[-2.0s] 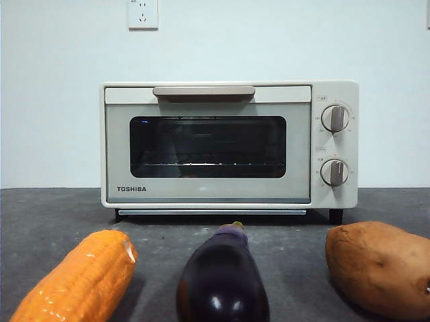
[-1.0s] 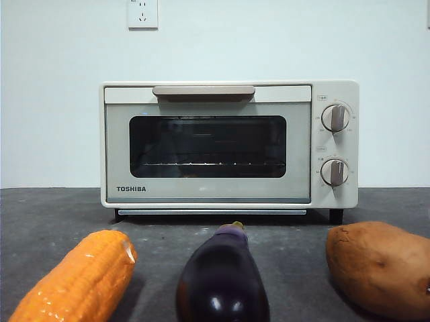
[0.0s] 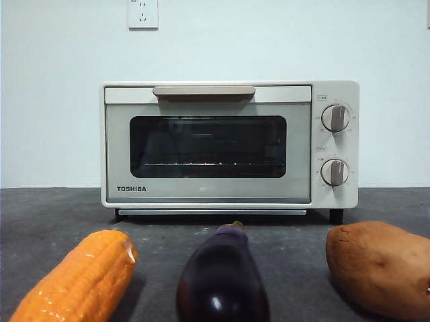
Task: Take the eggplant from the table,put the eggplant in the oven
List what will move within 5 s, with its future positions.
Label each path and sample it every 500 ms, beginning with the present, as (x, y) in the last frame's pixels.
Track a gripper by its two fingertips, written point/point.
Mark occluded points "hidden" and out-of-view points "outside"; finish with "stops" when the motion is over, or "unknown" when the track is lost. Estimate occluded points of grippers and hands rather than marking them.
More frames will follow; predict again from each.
purple eggplant: (222, 280) (222, 280) (222, 280) (222, 280) (277, 193) (355, 62) (383, 4) hidden hidden hidden (342, 27)
oven door with glass window: (208, 144) (208, 144) (208, 144) (208, 144) (208, 144) (208, 144) (208, 144) (207, 147) (203, 175) (200, 222) (200, 222)
left gripper: outside (32, 65)/(36, 60) (38, 64)/(41, 59) (39, 67)/(42, 61) (45, 69)/(49, 64) (87, 67)/(91, 62) (164, 71)/(169, 67) (186, 100)/(192, 98) (179, 100)/(186, 98) (155, 68)/(161, 65) (54, 90)/(60, 85)
right gripper: outside (374, 58)/(429, 84) (277, 111)/(346, 139) (191, 230)/(276, 241) (203, 211)/(274, 205) (239, 123)/(286, 111) outside outside outside outside (302, 47)/(320, 38)

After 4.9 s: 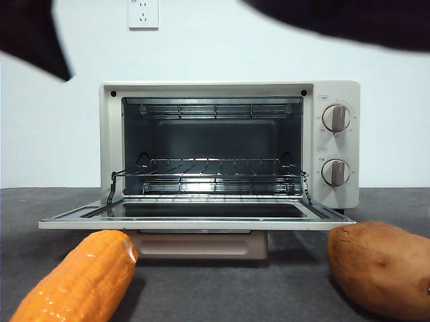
purple eggplant: (366, 10) (250, 90) (238, 134) (233, 151) (231, 153) (230, 154) (230, 154) (230, 154) (231, 151) (229, 141) (225, 147)
oven door with glass window: (200, 222) (200, 222) (200, 222) (200, 222) (200, 222) (200, 222) (200, 222) (200, 222) (201, 214) (205, 169) (210, 147)
left gripper: (66, 81)/(72, 76) (8, 121)/(15, 116) (10, 120)/(16, 115) (11, 120)/(17, 114) (12, 119)/(18, 113) (21, 172)/(27, 167) (36, 226)/(43, 221) (51, 255)/(59, 249) (57, 246)/(64, 240) (85, 184)/(91, 178) (118, 70)/(121, 65)
right gripper: (322, 30)/(343, 20) (224, 111)/(232, 106) (214, 142)/(227, 137) (211, 156)/(227, 150) (207, 159)/(220, 150) (214, 80)/(228, 75) outside outside outside outside outside

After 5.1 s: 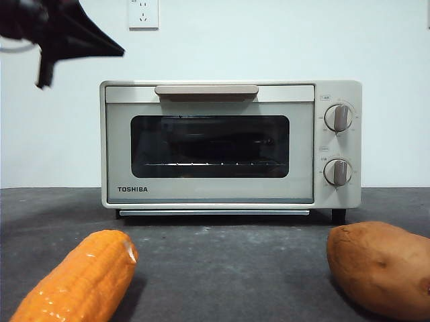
left gripper: (122, 56)/(124, 51) (59, 47)/(63, 42) (9, 130)/(14, 123) (1, 77)/(5, 71) outside outside outside outside outside outside outside
right gripper: outside (406, 107)/(429, 107) (421, 112)/(429, 112) (419, 109)/(429, 109) (419, 109)/(429, 109) (418, 105)/(429, 105) (428, 83)/(429, 83) outside outside outside outside

